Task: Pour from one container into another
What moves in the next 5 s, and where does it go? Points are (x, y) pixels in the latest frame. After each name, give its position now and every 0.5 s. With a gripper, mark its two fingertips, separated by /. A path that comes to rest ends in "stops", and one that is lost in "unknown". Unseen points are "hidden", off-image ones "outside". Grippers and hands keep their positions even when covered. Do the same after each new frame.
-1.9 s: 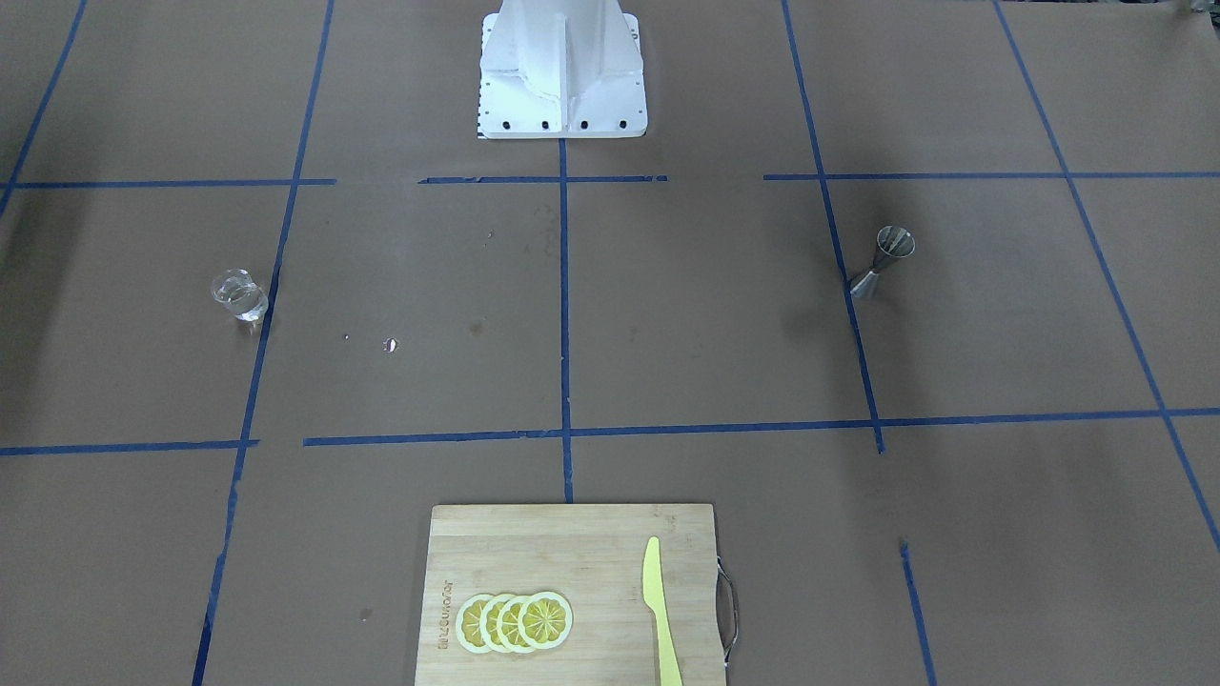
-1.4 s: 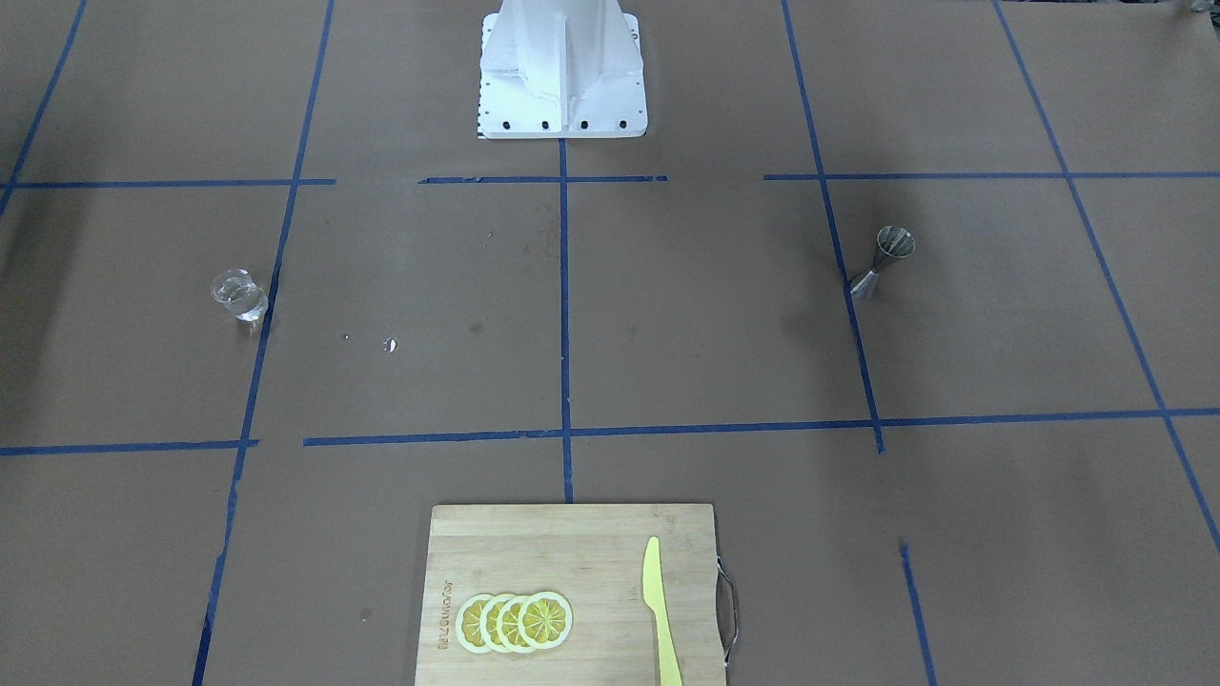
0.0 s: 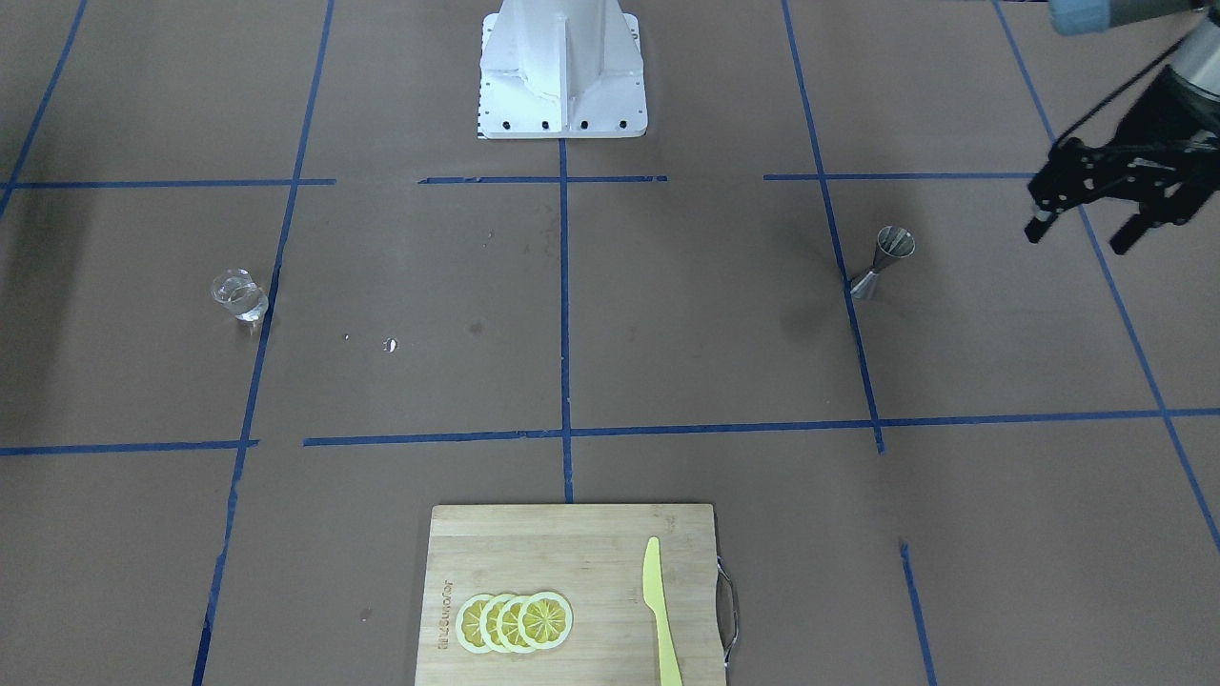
robot's left gripper: (1115, 250)/(1035, 238) (945, 176)/(880, 178) (877, 163)/(818, 173) (880, 162)/(823, 174) (896, 198)/(841, 210) (917, 223)/(862, 231) (916, 228)/(860, 235) (896, 237)/(841, 244) (899, 248)/(845, 255) (894, 261)/(847, 268) (903, 269)/(862, 276)
robot's right gripper: outside outside outside outside outside outside outside (95, 220)/(22, 216) (187, 208)/(119, 208) (210, 194)/(143, 195) (215, 188)/(148, 190)

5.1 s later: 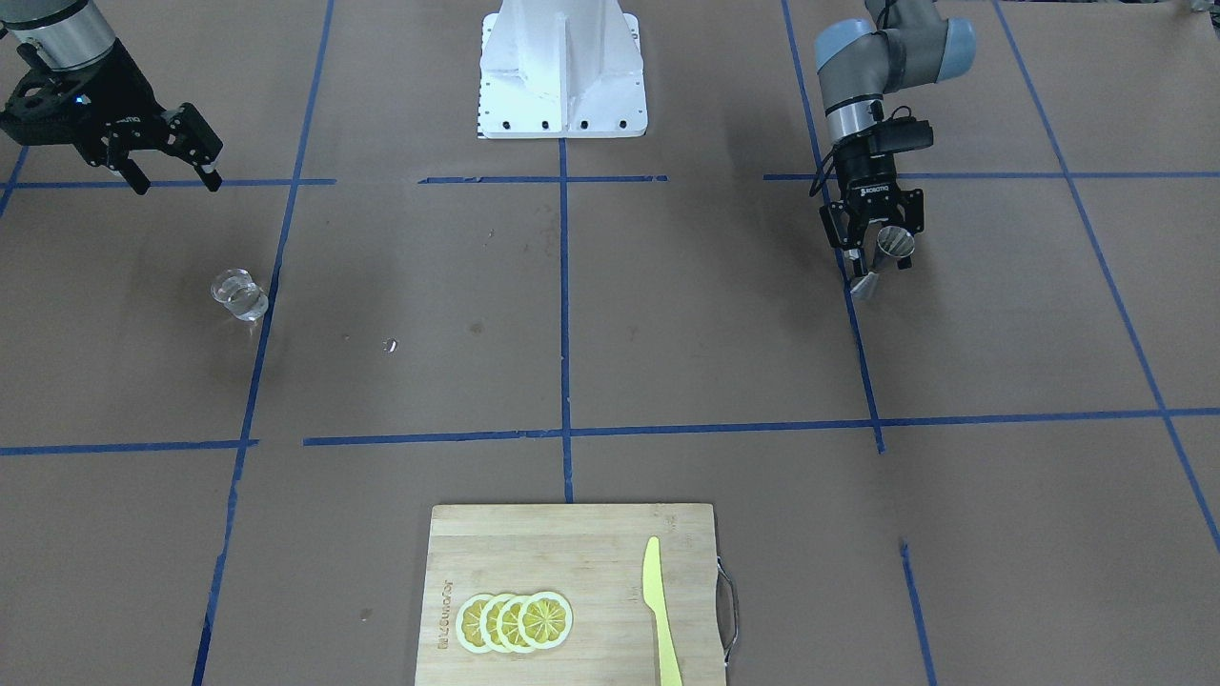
steel jigger: (883, 259) (883, 259) (883, 259) (879, 255) (872, 247) (863, 236) (853, 224) (844, 214) stops
robot's left gripper: (904, 270)/(864, 277) (901, 273)/(866, 280) (894, 281)/(863, 286) (898, 286)/(870, 291) (877, 284)/(864, 286) (870, 268)/(856, 268) (854, 257)/(839, 255) (835, 259)/(820, 256) stops
robot's right gripper: (216, 188)/(149, 190) (218, 189)/(151, 191) (215, 190)/(148, 191) (213, 191)/(146, 191) (214, 192)/(147, 193) (255, 201)/(186, 201) (254, 213)/(182, 214) (244, 233)/(173, 235) (244, 244)/(170, 246) (252, 256)/(180, 260) (268, 265)/(198, 270)

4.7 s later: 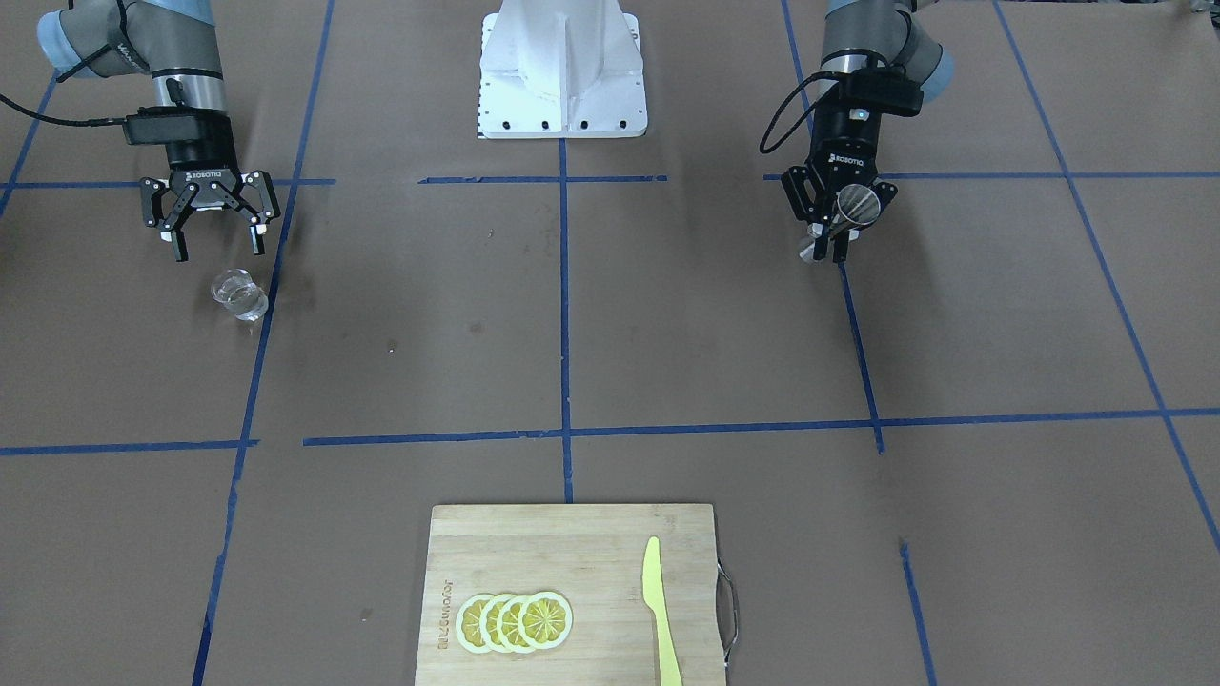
robot's right gripper: (256, 258)/(185, 263) (276, 270)/(206, 276) (271, 279)/(201, 285) (269, 293)/(198, 298) (264, 302)/(193, 306) (285, 311)/(215, 316) (280, 311)/(211, 316) (277, 311)/(207, 316) (270, 314)/(211, 319) (261, 319)/(223, 322) (275, 306)/(237, 311)

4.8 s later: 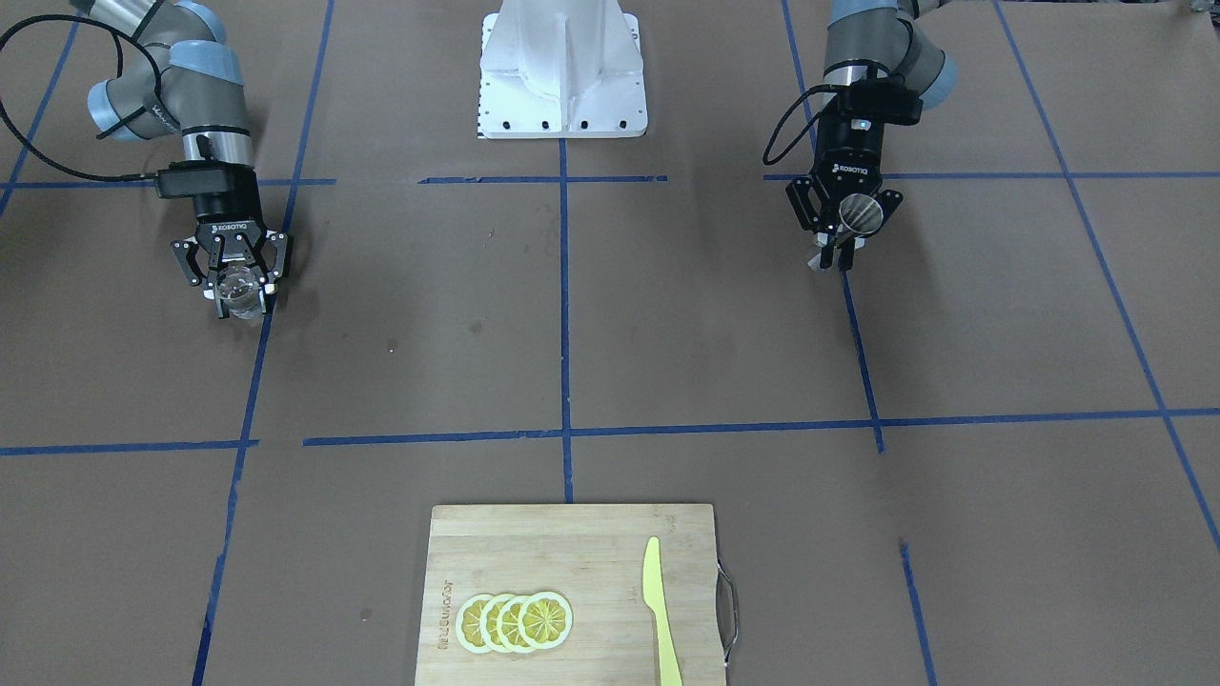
steel jigger: (846, 229) (768, 228) (690, 227) (611, 227) (584, 244) (560, 261) (544, 273) (538, 278) (527, 270) (516, 262) (505, 255)
small clear glass cup: (242, 295) (272, 285) (301, 274) (331, 263) (353, 254) (375, 245) (401, 237) (429, 233) stops
robot's left gripper: (843, 270)/(828, 268) (786, 272)/(770, 270) (658, 264)/(643, 259) (599, 271)/(584, 263) (571, 303)/(558, 292) (553, 304)/(541, 293) (537, 311)/(526, 299) (532, 311)/(521, 299) (516, 301)/(506, 290) (502, 292)/(493, 281) (500, 293)/(491, 281)
robot's right gripper: (268, 312)/(230, 316) (290, 296)/(252, 302) (309, 291)/(268, 300) (358, 289)/(316, 301) (404, 271)/(361, 284) (407, 267)/(364, 281) (427, 264)/(384, 277) (453, 263)/(412, 274) stops

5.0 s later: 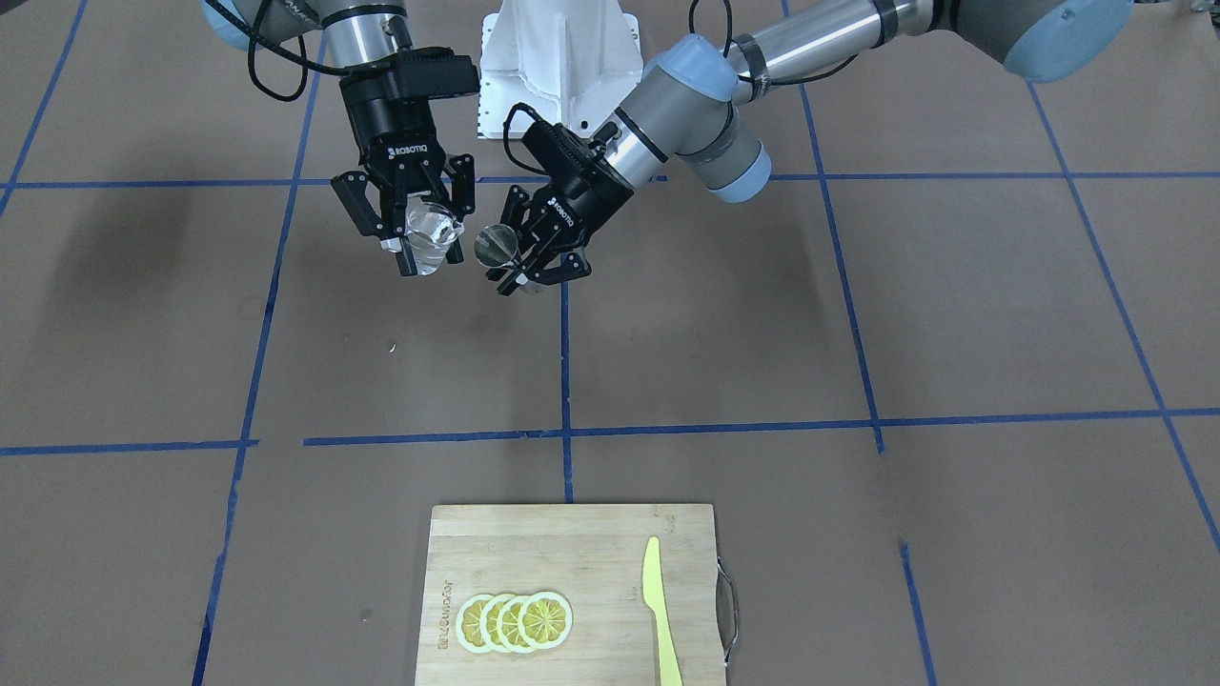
steel jigger: (505, 255) (505, 257) (505, 259) (505, 259) (505, 259) (505, 259) (505, 259) (505, 259) (506, 257) (507, 256) (530, 262)
small clear glass cup: (431, 238) (433, 237) (434, 236) (441, 234) (443, 232) (444, 231) (446, 228) (448, 225) (447, 220) (446, 215) (431, 215)
robot's right gripper: (451, 268)/(410, 279) (450, 267)/(410, 278) (451, 268)/(412, 278) (460, 266)/(423, 274) (456, 268)/(420, 275) (452, 269)/(419, 273) (454, 266)/(423, 269) (455, 264)/(424, 266) (467, 258)/(434, 260) (475, 253)/(437, 256) (452, 254)/(406, 257)

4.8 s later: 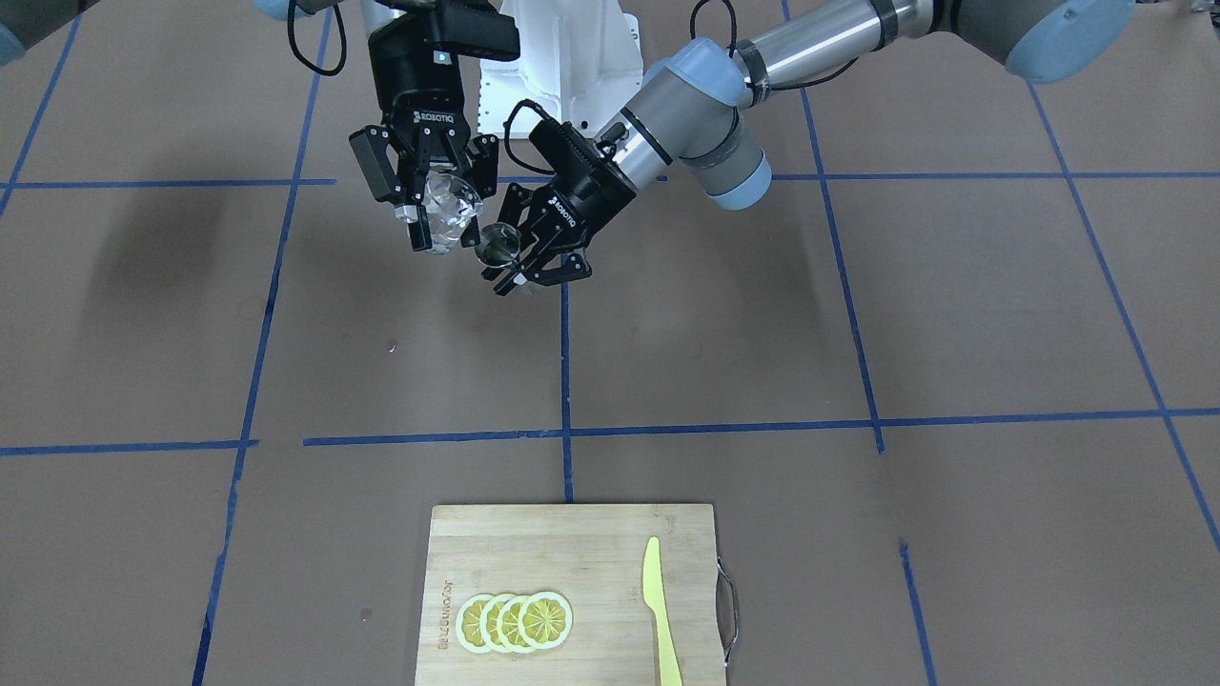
steel jigger: (507, 255) (576, 274) (645, 294) (739, 309) (856, 320) (905, 323) (942, 325) (955, 328) (955, 331) (949, 329) (937, 323)
small clear glass cup: (446, 211) (399, 221) (353, 231) (302, 243) (246, 257) (232, 262) (225, 266) stops
robot's left gripper: (496, 292)/(487, 279) (513, 303)/(503, 291) (600, 341)/(586, 331) (728, 360)/(710, 353) (858, 369)/(840, 367) (916, 366)/(900, 365) (950, 367)/(934, 368) (967, 368)/(953, 370) (966, 366)/(954, 370) (952, 358)/(940, 363) (935, 347)/(923, 351)
robot's right gripper: (467, 251)/(424, 254) (428, 255)/(375, 259) (387, 263)/(333, 268) (326, 283)/(275, 283) (268, 294)/(221, 290) (250, 301)/(207, 295) (247, 300)/(206, 295) (240, 304)/(200, 300) (234, 303)/(194, 299) (238, 300)/(199, 297) (244, 295)/(204, 292)

